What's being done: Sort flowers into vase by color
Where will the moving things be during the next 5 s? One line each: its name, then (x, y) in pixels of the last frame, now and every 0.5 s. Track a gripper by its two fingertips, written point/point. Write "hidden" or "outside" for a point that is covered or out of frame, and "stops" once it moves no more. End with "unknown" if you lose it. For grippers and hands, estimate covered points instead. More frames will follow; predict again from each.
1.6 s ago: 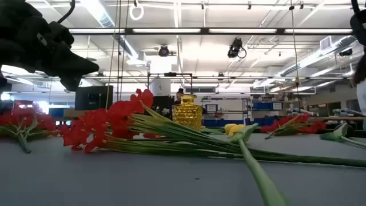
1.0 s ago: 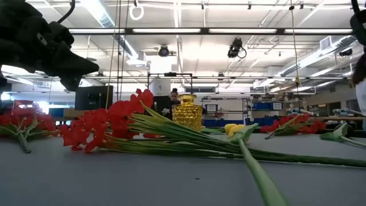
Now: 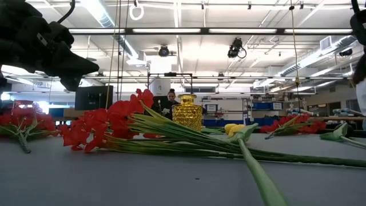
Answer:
robot's left gripper: (97, 69)/(97, 68) (97, 69)/(97, 68) (97, 69)/(97, 68) (98, 67)/(97, 66) (99, 68)/(98, 67) (101, 53)/(101, 51) (102, 49)/(101, 47) (110, 41)/(110, 40) (121, 53)/(122, 45) (119, 56)/(119, 47) (120, 56)/(119, 48)
robot's right gripper: outside outside outside outside outside outside (279, 39)/(278, 43) (260, 39)/(260, 40) (290, 90)/(302, 95) (331, 124)/(357, 123) (335, 141)/(344, 141)

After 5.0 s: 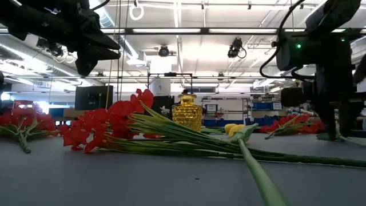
dark purple tulip: (343, 136) (266, 82) (202, 37) (197, 40) (196, 60) (202, 66) stops
robot's left gripper: (120, 56)/(119, 48) (120, 56)/(120, 49) (122, 56)/(121, 50) (123, 59)/(124, 53) (123, 59)/(124, 53) (122, 62)/(123, 57) (121, 64)/(122, 59) (120, 66)/(121, 61) (107, 88)/(109, 84) (107, 88)/(109, 84) (114, 80)/(115, 76)
robot's right gripper: (335, 141)/(344, 141) (226, 69)/(227, 69) (202, 20)/(203, 21) (192, 26)/(193, 27) (193, 47)/(199, 55) (216, 46)/(232, 57) (254, 48)/(276, 53) (324, 60)/outside outside outside outside

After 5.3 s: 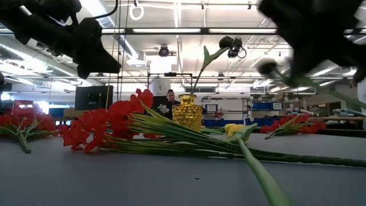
dark purple tulip: (313, 85) (212, 40) (190, 37) (191, 40) (190, 34) (197, 40) (194, 64) (184, 72) (181, 72) stops
robot's right gripper: (289, 83)/(290, 84) (195, 14)/(195, 15) (189, 21)/(189, 21) (190, 25)/(190, 26) (191, 15)/(191, 15) (195, 26)/(195, 26) (189, 34)/(198, 45) (213, 17)/(228, 31) (277, 71)/(298, 71) (277, 114)/(296, 116) (273, 125)/(289, 128)

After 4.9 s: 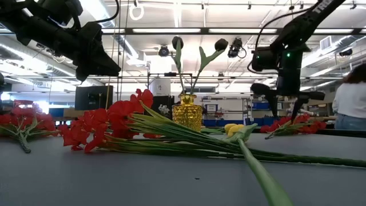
red flower bunch: (292, 126) (291, 126) (266, 79) (235, 26) (205, 14) (184, 31) (176, 45) (169, 48) (161, 52) stops
red flower bunch: (174, 136) (174, 136) (174, 136) (174, 136) (174, 136) (174, 136) (174, 136) (174, 136) (174, 136) (174, 136) (174, 124)
yellow tulip: (249, 156) (249, 156) (249, 156) (249, 156) (249, 156) (249, 156) (249, 156) (249, 156) (249, 156) (249, 156) (258, 142)
robot's left gripper: (118, 74)/(120, 70) (118, 75)/(120, 71) (118, 75)/(120, 71) (120, 71)/(122, 67) (119, 73)/(122, 67) (119, 70)/(121, 64) (118, 71)/(121, 65) (117, 74)/(119, 67) (114, 77)/(117, 72) (104, 89)/(107, 84) (102, 91)/(104, 86)
robot's right gripper: (274, 121)/(291, 123) (275, 135)/(284, 136) (259, 83)/(260, 83) outside outside (181, 26)/(182, 27) (177, 41)/(182, 51) (205, 34)/(212, 48) (213, 45)/(213, 64) (154, 79)/(164, 96) (162, 148)/(173, 150)

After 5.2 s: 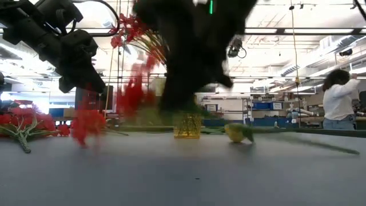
red flower bunch: (174, 116) (222, 38) (216, 3) (187, 5) (190, 13) (192, 34) (188, 44) (187, 54) (187, 57) (184, 54) (178, 50)
yellow tulip: (263, 132) (302, 135) (314, 136) stops
robot's left gripper: (102, 91)/(104, 86) (100, 93)/(102, 89) (100, 93)/(102, 89) (98, 95)/(100, 90) (93, 96)/(95, 91) (94, 96)/(96, 91) (93, 96)/(96, 91) (93, 96)/(95, 90) (90, 46)/(91, 39) (33, 72)/(41, 68) outside/(29, 103)
robot's right gripper: (163, 106)/(165, 107) outside outside outside outside (190, 16)/(191, 17) (184, 29)/(185, 31) (183, 37)/(190, 47) (228, 40)/(236, 51) (246, 33)/(254, 45) (261, 52)/(274, 63)

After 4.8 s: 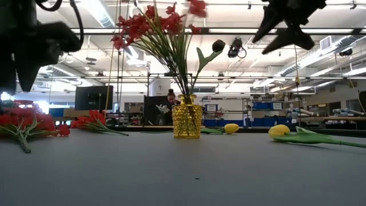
red flower bunch: (180, 50) (175, 49) (170, 49) stops
red flower bunch: (25, 128) (33, 129) (40, 130) (44, 90) (43, 54) hidden hidden hidden hidden hidden hidden
robot's left gripper: (11, 92)/(25, 89) outside/(40, 122) (30, 138)/(52, 139) (24, 86)/(27, 86) (62, 24)/(63, 22) outside outside outside outside outside outside
robot's right gripper: (253, 43)/(262, 54) (261, 54)/(277, 66) (267, 46)/(281, 59) (282, 50)/(296, 61) (266, 43)/(281, 57) (260, 50)/(278, 66) (251, 54)/(273, 73) (243, 48)/(264, 69) (240, 44)/(261, 66) (240, 44)/(262, 65) (256, 78)/(280, 94)

